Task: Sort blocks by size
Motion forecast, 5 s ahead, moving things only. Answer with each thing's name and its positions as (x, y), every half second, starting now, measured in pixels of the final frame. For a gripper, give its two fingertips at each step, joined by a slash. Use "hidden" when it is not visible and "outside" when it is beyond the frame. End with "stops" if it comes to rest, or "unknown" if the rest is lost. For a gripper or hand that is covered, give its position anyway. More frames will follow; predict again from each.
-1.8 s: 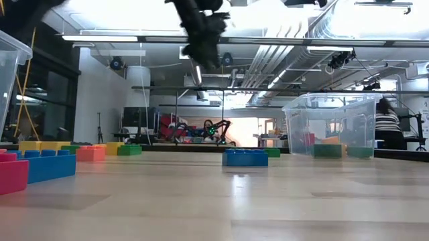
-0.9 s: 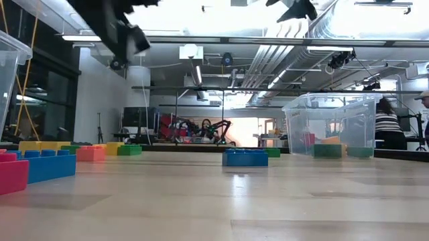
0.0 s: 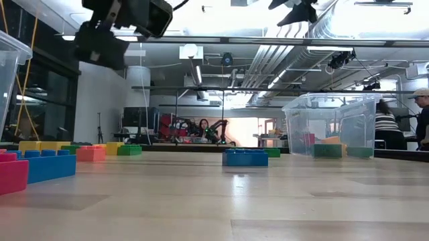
long blue block: (42, 167) (42, 167) (42, 167) (42, 167) (42, 167) (43, 167) (60, 158) (138, 108) (217, 58) (284, 58) (306, 84)
robot's left gripper: (121, 69)/(142, 33) (109, 97)/(115, 69) (69, 124)/(67, 124) (54, 111)/(90, 112) (37, 140)/(69, 147) (31, 152)/(62, 160) (42, 167)/(76, 173) (59, 178)/(82, 183) (219, 62)/(227, 57) (282, 57)/(287, 51) (304, 80)/(311, 74)
robot's right gripper: (268, 10)/(277, 25) outside/(271, 1) outside outside outside outside outside outside outside outside outside

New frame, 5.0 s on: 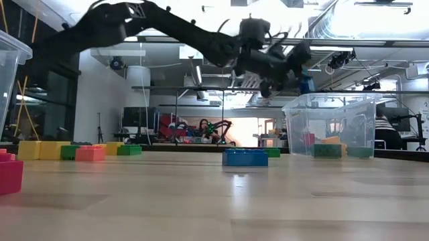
long blue block: (306, 84) (314, 121) (318, 143) (318, 143) (318, 143) (318, 143) (318, 143) (310, 149) stops
long blue block: (245, 158) (245, 158) (245, 158) (249, 152) (267, 124) (284, 96) (308, 72) (323, 129) (330, 131) stops
robot's left gripper: (304, 80)/(311, 74) (289, 72)/(303, 51) (253, 107)/(261, 99) (243, 134)/(251, 131) (241, 167)/(254, 169) (277, 94)/(282, 91) (313, 69)/(317, 65) (304, 82)/(317, 60) (251, 92)/(267, 70) (183, 29)/(195, 5) (161, 6)/outside
robot's right gripper: outside outside outside outside outside outside/(316, 13) outside outside outside (275, 10)/(283, 27) (233, 36)/(237, 63)

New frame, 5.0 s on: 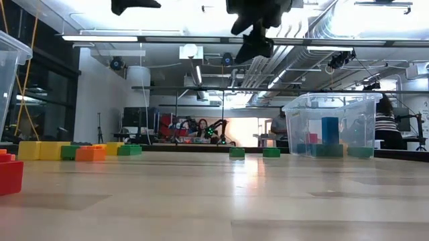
small red block: hidden hidden hidden hidden hidden hidden (339, 49) (191, 10) hidden hidden hidden
robot's left gripper: (161, 6)/outside (153, 41)/(137, 14) (154, 48)/(151, 19) (165, 41)/(174, 12) (166, 41)/(176, 14) (167, 41)/(176, 14) outside outside outside outside outside
robot's right gripper: (233, 36)/(237, 63) (217, 3)/(227, 45) outside/(411, 80) outside outside outside (424, 78)/(400, 81) outside outside outside outside

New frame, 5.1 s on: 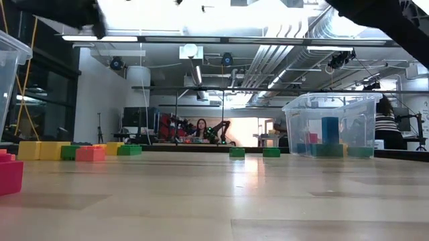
large red block: (8, 173) (8, 173) (8, 173) (8, 173) (8, 173) (23, 177) (38, 180) (42, 180) (44, 180) stops
clear plastic bin: (9, 90) (9, 90) (9, 90) (9, 90) (14, 89) (29, 87) (42, 85) stops
robot's left gripper: outside outside (105, 5)/outside outside outside outside (26, 71)/(26, 71) outside outside outside outside
robot's right gripper: outside (165, 78)/(167, 83) (327, 120)/(326, 121) (358, 111)/(358, 111) (353, 111)/(353, 111) (350, 108)/(350, 108) (349, 108)/(349, 108) (346, 108)/(346, 108) (345, 108)/(345, 108) (344, 62)/(344, 63) outside

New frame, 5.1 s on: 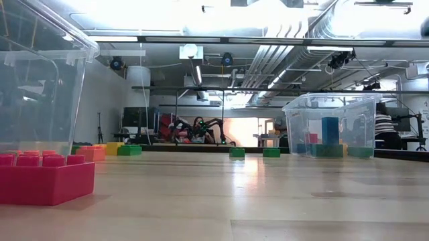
long blue block: (310, 149) (310, 149) (310, 149) (310, 149) (310, 149) (310, 149) (310, 149) (311, 148) (322, 148) stops
long blue block: (330, 131) (330, 131) (330, 131) (330, 131) (330, 131) (330, 131) (330, 131) (331, 131) (330, 136) (324, 136) (318, 135)
clear plastic bin: (331, 125) (331, 125) (331, 125) (331, 125) (331, 125) (331, 125) (331, 125) (334, 125) (344, 119) (354, 120) (358, 123)
green block: (360, 152) (360, 152) (360, 152) (360, 152) (360, 152) (360, 152) (360, 152) (360, 152) (363, 148) (353, 148) (344, 149)
red block: (312, 139) (312, 139) (312, 139) (312, 139) (312, 139) (312, 139) (312, 139) (314, 138) (346, 135) (364, 141) (361, 146)
robot's left gripper: outside outside outside outside outside outside (146, 22)/(147, 21) (125, 93)/(130, 91) (89, 115)/(112, 114) (105, 113)/(126, 109) (106, 112)/(126, 108)
robot's right gripper: outside outside outside outside outside outside/(75, 11) (205, 56)/(207, 67) (268, 91)/(273, 100) (313, 123)/(307, 131) (283, 96)/(280, 106) (269, 70)/(282, 74)

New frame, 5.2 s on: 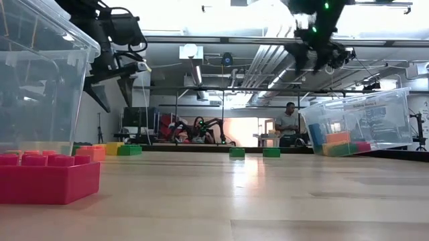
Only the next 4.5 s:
long blue block: (325, 148) (325, 148) hidden hidden hidden hidden hidden hidden hidden (339, 151)
long blue block: (316, 135) (316, 135) (311, 134) (306, 133) (303, 132) (309, 131) (315, 130) (323, 129) (334, 129) (362, 128)
clear plastic bin: (358, 123) (358, 123) (348, 124) (338, 125) (331, 126) (334, 124) (339, 123) (346, 123) (355, 123) (372, 123)
long green block: (320, 150) (320, 150) (314, 150) (309, 150) (306, 151) (312, 151) (319, 151) (326, 152) (337, 152) (363, 153)
green block: (343, 149) (343, 149) (342, 150) (340, 151) (340, 152) (350, 153) (360, 154) (368, 154) (381, 154) (410, 155)
orange block: (337, 137) (337, 137) (330, 138) (324, 138) (320, 139) (328, 139) (334, 139) (338, 139) (340, 139) hidden
yellow block: (334, 148) (334, 148) (331, 148) (328, 149) (327, 150) (334, 151) (342, 152) (349, 152) (360, 152) (388, 153)
red block: (361, 147) (361, 147) (357, 148) (353, 149) (351, 149) hidden hidden hidden (362, 153) hidden
robot's left gripper: (109, 112)/(129, 107) (113, 111)/(131, 106) (118, 110)/(136, 104) (119, 110)/(136, 104) (119, 110)/(136, 104) (125, 108)/(142, 101) (130, 106)/(146, 99) (132, 106)/(148, 97) (132, 106)/(149, 97) (136, 104)/(152, 95)
robot's right gripper: (296, 75)/(311, 74) (313, 109)/(313, 109) (301, 111)/(301, 111) (294, 115)/(294, 115) (323, 105)/(323, 105) (362, 90)/(362, 90) (348, 97)/(348, 97) (283, 93)/(283, 93) (301, 105)/(301, 105) (313, 93)/(313, 93)

